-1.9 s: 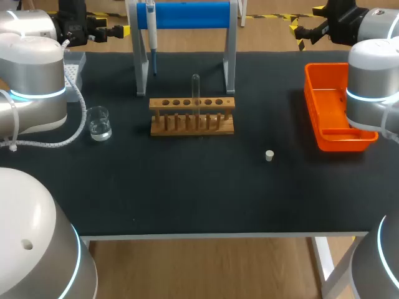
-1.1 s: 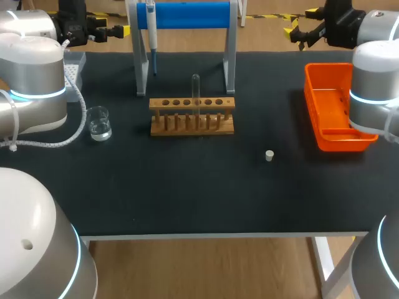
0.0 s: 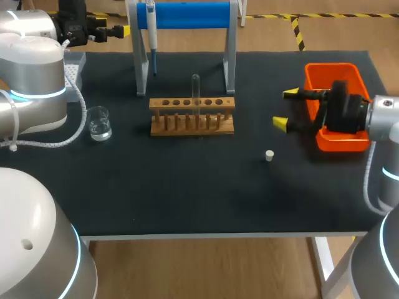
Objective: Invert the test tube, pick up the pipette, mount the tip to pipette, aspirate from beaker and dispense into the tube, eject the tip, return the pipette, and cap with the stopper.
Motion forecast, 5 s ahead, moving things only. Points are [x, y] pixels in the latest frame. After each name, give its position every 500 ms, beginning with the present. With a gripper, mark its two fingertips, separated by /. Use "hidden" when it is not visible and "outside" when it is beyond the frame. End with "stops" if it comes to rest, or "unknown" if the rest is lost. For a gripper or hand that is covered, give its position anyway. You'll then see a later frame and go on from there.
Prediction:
robot's left gripper: [108, 21]/[128, 28] [108, 21]/[128, 28] [121, 39]/[142, 51] [136, 75]/[159, 92] [138, 88]/[161, 105] stops
robot's right gripper: [272, 119]/[280, 96] [264, 124]/[274, 100] [264, 124]/[274, 100] [265, 124]/[275, 100] [265, 124]/[275, 100] [260, 120]/[269, 96] [245, 101]/[249, 77] [225, 96]/[225, 75] [210, 96]/[208, 75] [197, 97]/[196, 76] [190, 94]/[189, 77]

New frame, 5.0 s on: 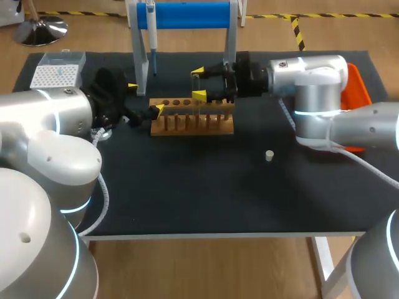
clear glass test tube: [196, 101] [196, 99] [196, 97] [196, 95] [197, 91] [198, 87] [199, 86] [200, 85] [202, 84] [210, 88] [218, 93]
robot's right gripper: [190, 94]/[189, 77] [187, 92]/[186, 82] [187, 88]/[186, 84] [187, 84]/[187, 80] [187, 80]/[187, 76] [188, 76]/[187, 72] [188, 70]/[187, 66] [191, 67]/[190, 62] [192, 67]/[191, 63] [200, 68]/[200, 67] [206, 67]/[206, 70]

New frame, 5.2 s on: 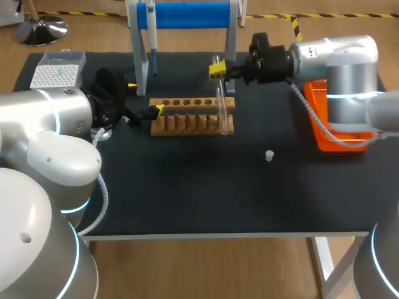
robot's left gripper: [138, 88]/[162, 105] [138, 88]/[162, 105] [138, 88]/[162, 105] [138, 88]/[162, 105] [138, 88]/[162, 105] [151, 78]/[169, 105] [152, 73]/[162, 107] [154, 70]/[159, 106] [161, 75]/[164, 105] [176, 80]/[176, 105] [203, 87]/[202, 112]

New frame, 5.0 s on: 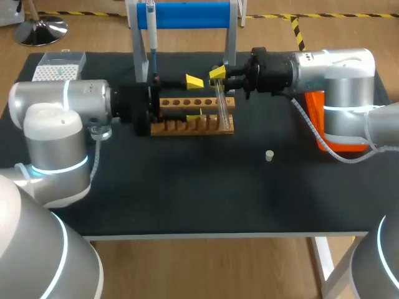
robot's left gripper: [203, 87]/[202, 112] [219, 93]/[216, 119] [228, 94]/[225, 118] [230, 99]/[228, 116] [233, 103]/[231, 116] [232, 106]/[231, 115] stops
robot's right gripper: [208, 76]/[207, 82] [208, 76]/[207, 82] [208, 76]/[207, 82] [208, 76]/[207, 82] [208, 76]/[207, 82] [207, 76]/[207, 82] [207, 76]/[207, 82] [208, 66]/[207, 91] [224, 72]/[223, 88] [246, 87]/[247, 88] [242, 101]/[249, 85]

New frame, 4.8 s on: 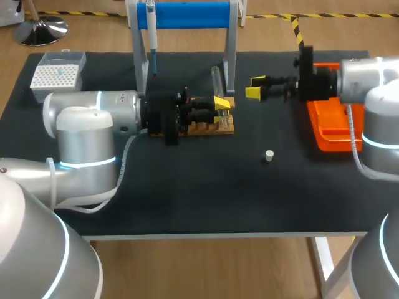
clear glass test tube: [220, 98] [220, 98] [220, 98] [220, 98] [220, 98] [220, 98] [220, 98] [220, 98] [220, 98] [219, 96] [218, 88]
robot's left gripper: [230, 108]/[230, 114] [230, 108]/[230, 114] [230, 108]/[230, 114] [230, 108]/[230, 114] [230, 108]/[230, 114] [230, 108]/[230, 114] [230, 108]/[230, 114] [230, 108]/[230, 114] [230, 108]/[230, 114] [230, 106]/[229, 112] [228, 87]/[227, 95]
robot's right gripper: [244, 92]/[249, 83] [240, 111]/[246, 88] [235, 109]/[242, 88] [226, 120]/[236, 98] [223, 124]/[233, 103] [221, 123]/[232, 102] [218, 122]/[229, 101] [215, 121]/[227, 100] stops

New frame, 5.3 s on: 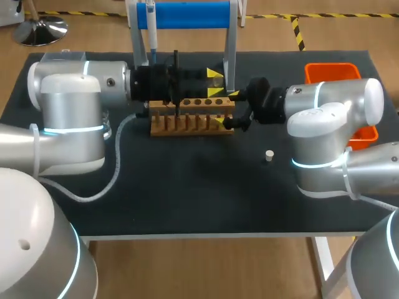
clear glass test tube: [218, 82] [218, 83] [210, 80] [201, 77] [201, 72] [200, 71] [199, 72] [198, 74] [198, 77] [197, 80] [197, 82]
robot's left gripper: [223, 78]/[223, 87] [224, 80]/[224, 88] [211, 70]/[212, 76] [206, 57]/[208, 63] [208, 52]/[210, 56] [207, 50]/[209, 55] [205, 52]/[207, 57] [204, 55]/[206, 60] [203, 60]/[205, 65] [202, 63]/[205, 67] [202, 66]/[204, 70]

